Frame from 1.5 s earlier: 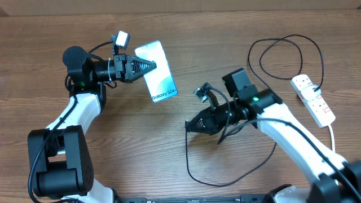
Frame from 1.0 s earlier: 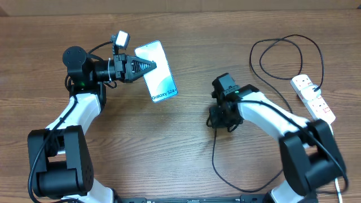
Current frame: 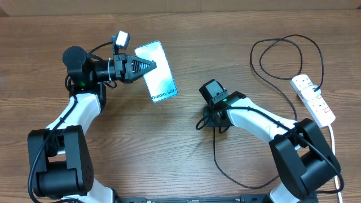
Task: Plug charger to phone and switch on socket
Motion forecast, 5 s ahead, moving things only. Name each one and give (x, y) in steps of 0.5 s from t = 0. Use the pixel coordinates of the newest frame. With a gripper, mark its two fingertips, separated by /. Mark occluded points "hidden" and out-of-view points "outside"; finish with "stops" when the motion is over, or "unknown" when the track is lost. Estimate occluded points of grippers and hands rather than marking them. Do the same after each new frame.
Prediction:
Galaxy smartphone: (156, 72) (159, 73) (161, 73) (162, 74) (163, 74) stops
black charger cable plug: (214, 117) (203, 120) (192, 124) (184, 122) (179, 116) (178, 111) (177, 110) (176, 110) stops
robot's left gripper: (156, 66)/(156, 66) (156, 66)/(156, 66) (157, 67)/(157, 67) (163, 69)/(163, 69) (163, 69)/(163, 69) (164, 69)/(164, 69) stops
robot's right gripper: (212, 121)/(217, 121) (208, 128)/(208, 128) (198, 124)/(198, 124) (183, 125)/(183, 125) (181, 119)/(181, 119) (179, 114)/(179, 114) (179, 114)/(179, 114) (178, 112)/(178, 112) (176, 112)/(176, 112) (173, 114)/(173, 114) (176, 111)/(176, 111)

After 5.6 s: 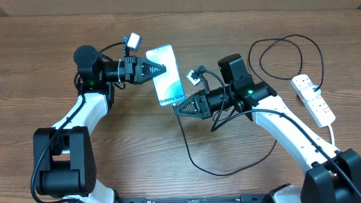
robot's left gripper: (166, 70)/(166, 70) (166, 70)/(166, 70) (166, 70)/(166, 70) (166, 70)/(166, 70) (166, 70)/(166, 70) (165, 69)/(165, 69) (165, 69)/(165, 69) (166, 66)/(166, 66) (172, 73)/(172, 73) (177, 75)/(177, 75) (179, 75)/(179, 75)
robot's right gripper: (177, 112)/(177, 112) (177, 113)/(177, 113) (176, 112)/(176, 112) (176, 111)/(176, 111) (176, 111)/(176, 111) (176, 110)/(176, 110) (175, 107)/(175, 107) (175, 105)/(175, 105) (179, 110)/(179, 110) (178, 105)/(178, 105) (175, 105)/(177, 104)

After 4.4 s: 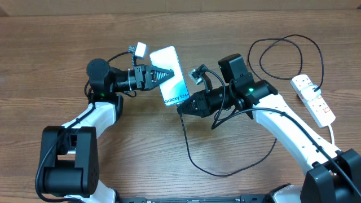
Galaxy smartphone: (169, 76) (169, 79) (170, 82) (170, 85) (165, 76) (161, 70) (162, 72) (162, 73) (162, 76) (161, 79) (161, 80)
black charger cable plug: (179, 108) (176, 111) (174, 114) (171, 118) (171, 109) (171, 102) (170, 104) (170, 105) (168, 109) (166, 112) (166, 112)
robot's left gripper: (175, 75)/(175, 75) (179, 74)/(179, 74) (177, 77)/(177, 77) (177, 89)/(177, 89) (172, 78)/(172, 78) (170, 73)/(170, 73) (170, 75)/(170, 75) (170, 75)/(170, 75) (170, 80)/(170, 80) (169, 83)/(169, 83) (170, 84)/(170, 84)
robot's right gripper: (179, 108)/(179, 108) (176, 104)/(177, 104) (173, 106)/(177, 106) (171, 98)/(182, 99) (171, 106)/(188, 107) (173, 109)/(179, 109) (173, 110)/(177, 110) (173, 111)/(173, 111) (172, 112)/(172, 112) (171, 112)/(173, 111) (172, 122)/(182, 121)

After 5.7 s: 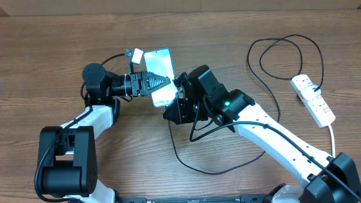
Galaxy smartphone: (161, 78) (161, 78) (162, 79) (163, 81) (169, 86) (177, 93) (181, 103) (184, 111) (183, 114) stops
black charger cable plug: (167, 111) (167, 111) (167, 112) (169, 114) (174, 118) (181, 123) (183, 131) (184, 137) stops
robot's left gripper: (170, 81)/(170, 81) (170, 82)/(170, 82) (169, 84)/(169, 84) (172, 85)/(172, 85) (176, 90)/(176, 90) (183, 95)/(183, 95) (188, 108)/(188, 108) (186, 111)/(186, 111) (184, 118)/(187, 117) (180, 120)/(187, 117) (176, 117)/(184, 112)
robot's right gripper: (168, 115)/(168, 115) (168, 116)/(168, 116) (168, 116)/(168, 116) (169, 117)/(169, 117) (173, 118)/(180, 117) (191, 113)/(212, 109) (204, 115)/(234, 110) (206, 119)/(236, 114) (209, 117)/(240, 112) (210, 118)/(240, 113) (211, 119)/(241, 115)

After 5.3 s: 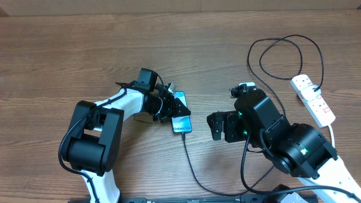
robot's left gripper: (176, 117)/(184, 113) (175, 116)/(186, 117) (172, 113)/(189, 110) (165, 114)/(185, 109) (129, 95)/(155, 93) (85, 90)/(124, 83) (70, 119)/(111, 111) (70, 120)/(111, 112) (66, 125)/(108, 116) (31, 165)/(76, 148) outside/(71, 193)
robot's right gripper: (211, 120)/(242, 115) (209, 119)/(239, 115) (205, 116)/(236, 114) (213, 105)/(242, 114) (239, 105)/(261, 119) (304, 101)/(314, 123) (337, 105)/(339, 111) (335, 88)/(335, 88) (333, 87)/(333, 87) (327, 95)/(327, 95) (322, 97)/(322, 97)

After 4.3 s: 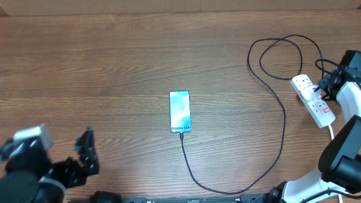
robot's left gripper: (45, 146)/(90, 133) (24, 195)/(68, 178) outside/(75, 202) outside/(74, 202) outside/(74, 202) outside stops
robot's right gripper: (335, 90)/(335, 90) (324, 95)/(324, 95) (322, 97)/(322, 97) (320, 99)/(320, 99) (318, 106)/(318, 106) (321, 100)/(321, 100) (297, 102)/(300, 107) (277, 129)/(291, 154) (276, 114)/(301, 128) (263, 111)/(292, 102) (257, 116)/(285, 105)

